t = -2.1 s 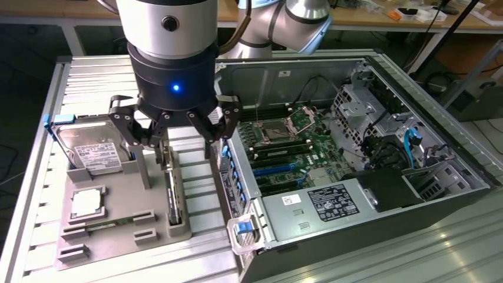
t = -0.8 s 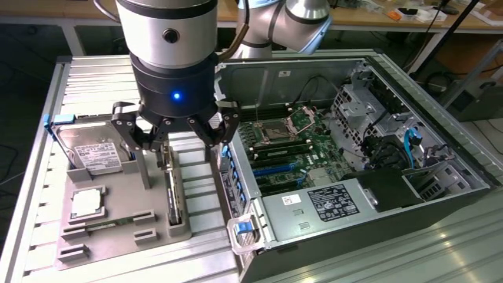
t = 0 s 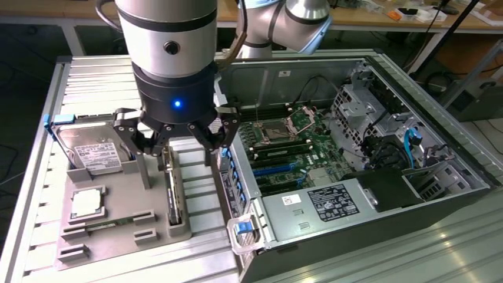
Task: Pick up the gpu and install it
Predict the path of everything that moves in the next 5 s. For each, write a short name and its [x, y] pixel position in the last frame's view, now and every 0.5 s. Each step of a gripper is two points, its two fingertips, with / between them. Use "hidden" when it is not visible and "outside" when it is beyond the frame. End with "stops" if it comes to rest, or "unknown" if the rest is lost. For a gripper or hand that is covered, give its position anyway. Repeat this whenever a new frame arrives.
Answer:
gripper: [205, 160]/[165, 164] [205, 162]/[165, 166] [205, 167]/[166, 171] [200, 174]/[163, 179] [194, 178]/[158, 183] [194, 181]/[159, 188] [194, 184]/[160, 192] [192, 185]/[159, 192] [191, 182]/[158, 190] [189, 181]/[156, 188] [187, 181]/[154, 188]

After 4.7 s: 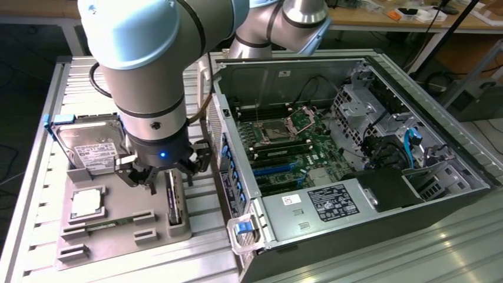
gripper: [188, 181]/[156, 188] [187, 181]/[154, 189] [186, 181]/[154, 189] [185, 182]/[157, 189] [180, 184]/[163, 188] stops

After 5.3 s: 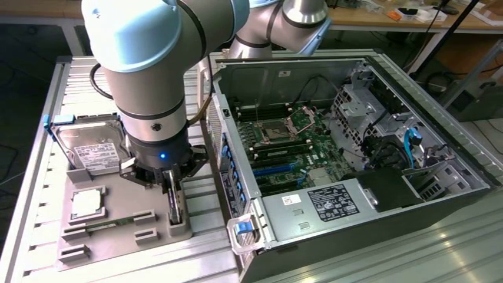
graphics card: [172, 187] [172, 187] [172, 187] [172, 185] [171, 184] [171, 182] [171, 180] [170, 178] [170, 176] [169, 174] [169, 171]
gripper: [176, 185]/[167, 187] [176, 185]/[167, 187] [176, 185]/[166, 187] [176, 182]/[166, 184] [176, 180]/[165, 182] [175, 178]/[165, 180] [175, 176]/[165, 178] [175, 173]/[164, 175] [174, 170]/[164, 173] [174, 168]/[163, 170] [174, 165]/[163, 167]

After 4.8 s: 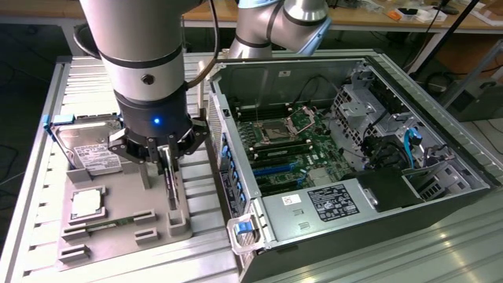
graphics card: [169, 172] [168, 170] [168, 167] [167, 164] [167, 161] [166, 158] [166, 155] [165, 152] [165, 149] [164, 146] [164, 143]
gripper: [174, 166]/[163, 168] [173, 163]/[162, 165] [173, 160]/[162, 162] [173, 157]/[161, 159] [172, 154]/[161, 156] [172, 151]/[160, 153] [172, 148]/[160, 151] [171, 146]/[159, 148] [171, 143]/[158, 145] [170, 140]/[158, 142] [170, 137]/[157, 139]

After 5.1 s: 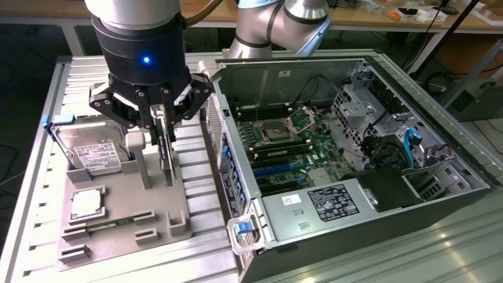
graphics card: [163, 142] [163, 138] [162, 131] [162, 125] [162, 122] [161, 119] [161, 116] [160, 112] stops
gripper: [170, 136]/[157, 138] [169, 132]/[156, 134] [169, 126]/[155, 128] [168, 121]/[154, 123] [168, 118]/[154, 120] [167, 115]/[153, 117] [167, 111]/[152, 113] [166, 108]/[152, 110] stops

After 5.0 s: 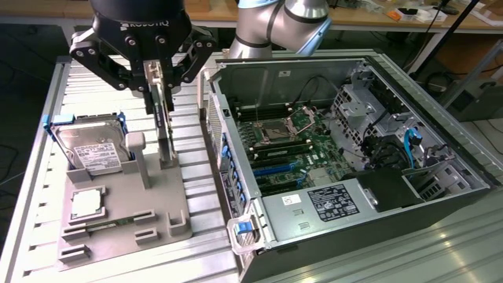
graphics card: [160, 109] [166, 108] [172, 107] [178, 107] [184, 106] [187, 105] [189, 105] [191, 105] [194, 105] [197, 104] [200, 104]
gripper: [168, 106]/[153, 107] [175, 104]/[161, 106] [181, 104]/[167, 106] [186, 103]/[172, 105] [190, 103]/[176, 105] [192, 103]/[179, 104] [193, 103]/[179, 104] [194, 102]/[180, 104] [197, 102]/[184, 104] [200, 102]/[186, 104] [202, 102]/[188, 104]

